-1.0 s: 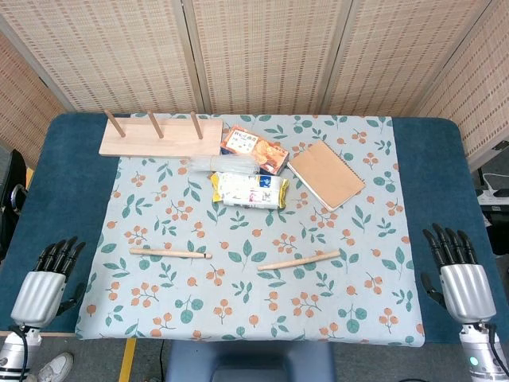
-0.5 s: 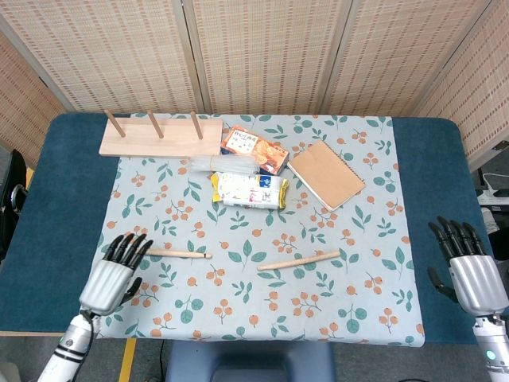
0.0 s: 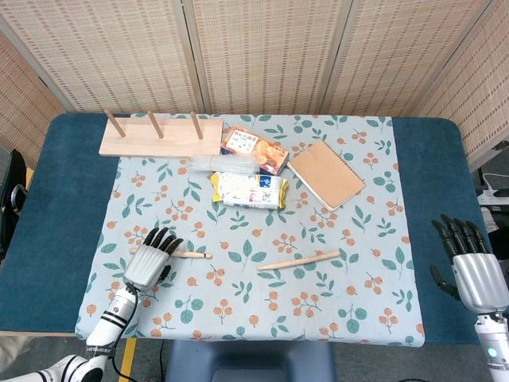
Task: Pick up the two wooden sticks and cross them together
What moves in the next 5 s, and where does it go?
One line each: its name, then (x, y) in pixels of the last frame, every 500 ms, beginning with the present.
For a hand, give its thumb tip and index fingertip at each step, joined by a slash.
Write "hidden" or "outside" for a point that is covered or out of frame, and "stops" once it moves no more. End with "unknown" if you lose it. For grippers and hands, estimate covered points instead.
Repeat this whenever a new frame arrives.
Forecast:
wooden stick: (170, 253) (170, 253) (170, 255) (168, 252) (161, 246) (151, 246) (150, 247) (149, 248) (147, 248) (147, 242) (164, 235)
wooden stick: (299, 261) (299, 261) (299, 261) (299, 261) (299, 261) (299, 261) (298, 262) (300, 264) (300, 268) (296, 261) (273, 246)
left robot hand: (169, 267)/(182, 240) (161, 263)/(169, 245) (158, 260)/(164, 245) (157, 257)/(161, 244) (149, 253)/(152, 241) (139, 253)/(141, 242) (137, 254)/(139, 243) (137, 255)/(140, 245) (136, 255)/(138, 245) (137, 250)/(138, 240) (155, 244)/(157, 234)
right robot hand: (432, 266)/(433, 220) (429, 268)/(429, 222) (429, 268)/(429, 222) (413, 266)/(409, 221) (365, 262)/(354, 229) (323, 263)/(311, 244) (314, 265)/(306, 251) (311, 267)/(305, 254) (312, 269)/(306, 255) (310, 266)/(303, 250) (292, 251)/(286, 239)

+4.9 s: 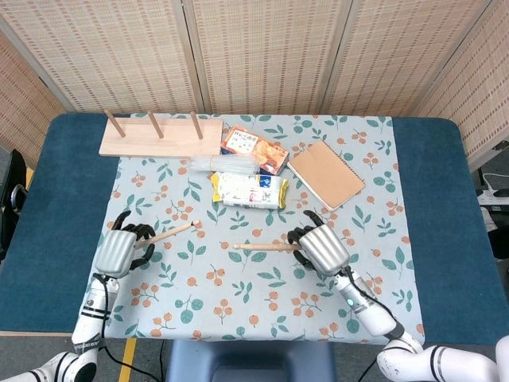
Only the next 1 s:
wooden stick: (161, 236) (177, 232) (196, 245)
wooden stick: (276, 247) (262, 242) (264, 249)
left robot hand: (152, 245)/(154, 235) (168, 240)/(169, 231) (185, 253)/(187, 243)
right robot hand: (295, 252)/(289, 240) (278, 248)/(273, 236) (279, 254)/(272, 243)

